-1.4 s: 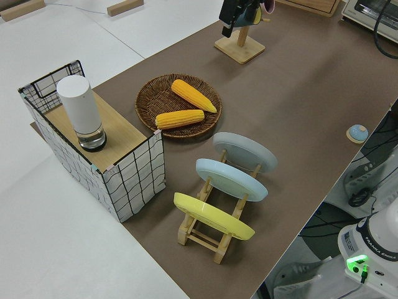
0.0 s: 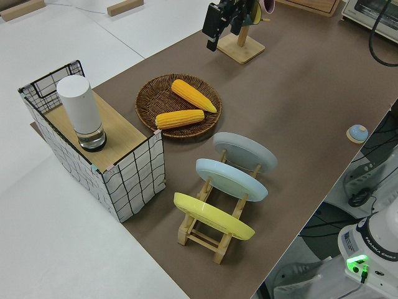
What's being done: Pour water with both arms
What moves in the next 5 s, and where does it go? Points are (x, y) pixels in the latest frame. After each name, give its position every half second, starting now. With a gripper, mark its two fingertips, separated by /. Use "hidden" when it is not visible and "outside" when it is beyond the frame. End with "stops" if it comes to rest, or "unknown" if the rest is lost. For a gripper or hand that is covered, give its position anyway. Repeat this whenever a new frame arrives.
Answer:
robot's left gripper: (232, 35)/(210, 50) (219, 51)/(194, 67) (197, 73)/(166, 89) (174, 95)/(138, 115) (147, 109)/(110, 133) (130, 102)/(93, 126) (115, 110)/(78, 133) (107, 112)/(72, 135) (106, 109)/(71, 131) (104, 109)/(70, 131) (102, 110)/(68, 132)
robot's right gripper: outside outside outside outside outside outside outside outside/(266, 1) outside stops

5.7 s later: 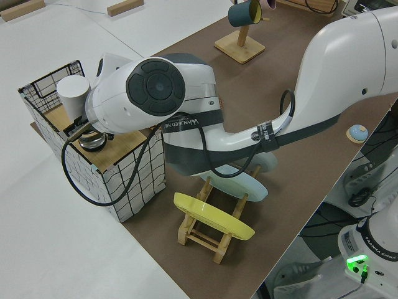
white and clear water bottle: (82, 113) (82, 113) (82, 113) (79, 102) (77, 92) (79, 87) (81, 82) (88, 72) (96, 60) (122, 50) (151, 41)
robot's left gripper: (99, 112)/(70, 131) (95, 115)/(72, 130) (94, 115)/(72, 130) (92, 110)/(69, 125) (91, 95)/(68, 111) (95, 89)/(72, 105) (96, 86)/(72, 102) (98, 84)/(74, 100) (109, 67)/(86, 83) (131, 48)/(109, 64) (161, 34)/(142, 49)

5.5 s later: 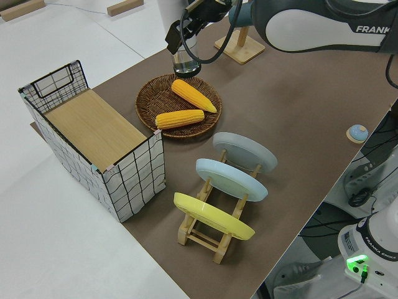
white and clear water bottle: (178, 32) (205, 43) (231, 55) (240, 63) (246, 70) (247, 71) (248, 72) (248, 73) (249, 72) (253, 72) (260, 72)
pink mug: hidden hidden (302, 45) (292, 60) (280, 77) (277, 84) (271, 87) (266, 89) (263, 90) stops
robot's left gripper: (188, 36)/(170, 50) (215, 43)/(200, 55) (236, 56)/(222, 67) (247, 75)/(234, 87) (251, 76)/(237, 88) (253, 77)/(239, 88) (253, 78)/(239, 89) (253, 78)/(239, 89) (254, 77)/(241, 88) (256, 77)/(243, 88) (267, 77)/(253, 87)
robot's right gripper: outside (329, 4)/(329, 4) (314, 33)/(314, 33) (296, 63)/(295, 63) (285, 74)/(285, 74) (279, 83)/(278, 84) (275, 84)/(273, 84) (275, 84)/(272, 84) (281, 80)/(269, 81) (282, 66)/(269, 67) (296, 27)/(285, 30)

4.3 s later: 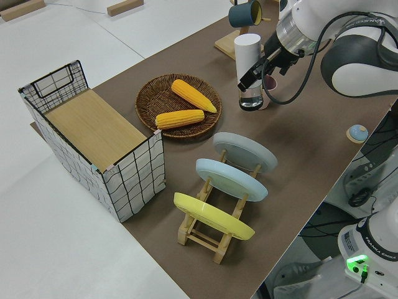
white and clear water bottle: (249, 72) (256, 72) (266, 74) (276, 76) (285, 79) (291, 83) (290, 92) (287, 92) (285, 92) stops
robot's left gripper: (255, 77)/(241, 88) (261, 76)/(247, 86) (273, 80)/(259, 89) (285, 81)/(271, 90) (295, 82)/(280, 90) (298, 89)/(283, 97) (296, 97)/(282, 104) (295, 97)/(281, 104) (292, 97)/(278, 104) stops
robot's right gripper: (280, 75)/(267, 75) (288, 47)/(275, 49) (309, 2)/(299, 8) outside outside outside outside outside stops

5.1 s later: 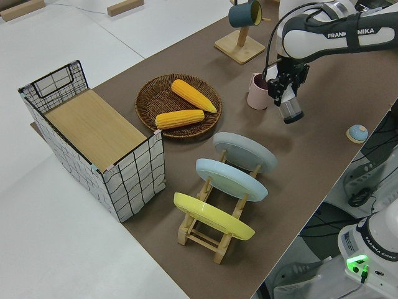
white and clear water bottle: (284, 93) (284, 93) (285, 93) (285, 92) (285, 91) (285, 90) (284, 90) (283, 90) (277, 88) (259, 75) (232, 59)
robot's left gripper: (291, 97)/(277, 105) (293, 97)/(279, 105) (293, 97)/(279, 105) (293, 96)/(280, 104) (293, 95)/(280, 103) (294, 92)/(281, 101) (294, 91)/(281, 99) (290, 98)/(277, 106) (287, 95)/(274, 103) (264, 83)/(253, 93) (240, 55)/(229, 67)

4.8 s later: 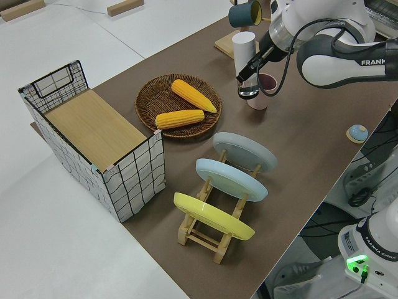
white and clear water bottle: (246, 65) (209, 50) (173, 34) (142, 32) (123, 57) (104, 83) (94, 99) (92, 107) (91, 110) stops
robot's left gripper: (251, 69)/(240, 80) (224, 32)/(212, 45) (188, 10)/(174, 22) (147, 34)/(128, 46) (117, 73)/(94, 88) (109, 97)/(85, 112) (105, 105)/(82, 119) (103, 112)/(80, 126) (103, 113)/(80, 127) (106, 106)/(72, 127) (119, 109)/(87, 132)

